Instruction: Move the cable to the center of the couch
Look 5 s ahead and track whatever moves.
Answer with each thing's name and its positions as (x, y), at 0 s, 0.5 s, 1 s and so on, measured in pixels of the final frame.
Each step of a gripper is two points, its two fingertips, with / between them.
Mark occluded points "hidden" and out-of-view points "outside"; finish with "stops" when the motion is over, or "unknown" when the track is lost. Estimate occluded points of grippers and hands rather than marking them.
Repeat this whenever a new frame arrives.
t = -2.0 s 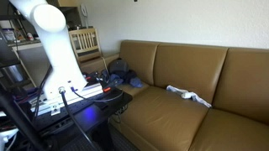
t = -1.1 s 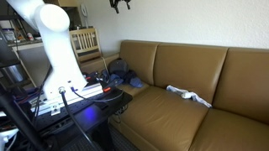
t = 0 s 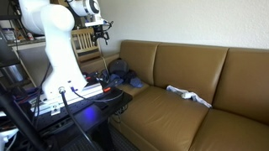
gripper: (107, 44)/(97, 46) (108, 46)/(98, 48) (105, 56)/(96, 58) (104, 58)/(95, 60) (106, 61)/(99, 62) (107, 61)/(100, 62) (106, 61)/(100, 62) (109, 62)/(103, 63) (110, 61)/(105, 62) (110, 64)/(108, 65) (110, 64)/(110, 64)

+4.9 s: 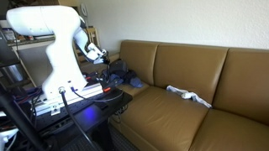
white charging cable with adapter: (108, 69) (109, 67) (113, 63) (115, 61) (119, 59) (124, 58) (135, 61) (140, 66) (153, 80) (170, 97) (163, 96)
gripper: (110, 65)/(110, 65) (113, 59)/(113, 59) (119, 50)/(119, 50) (125, 44)/(125, 44) (134, 40)/(134, 40) (138, 41)/(138, 41) (162, 42)/(162, 42) (166, 44)/(166, 43) (191, 45)/(192, 44) (210, 46)/(210, 46) (179, 47)/(180, 47)

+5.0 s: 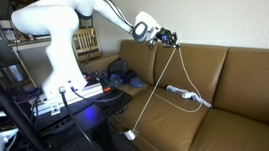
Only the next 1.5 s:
white charging cable with adapter: (163, 96) (151, 91) (141, 89) (140, 105)
gripper: (179, 47)/(180, 47) (154, 50)/(155, 49) (146, 55)/(147, 54) (148, 70)/(154, 67)

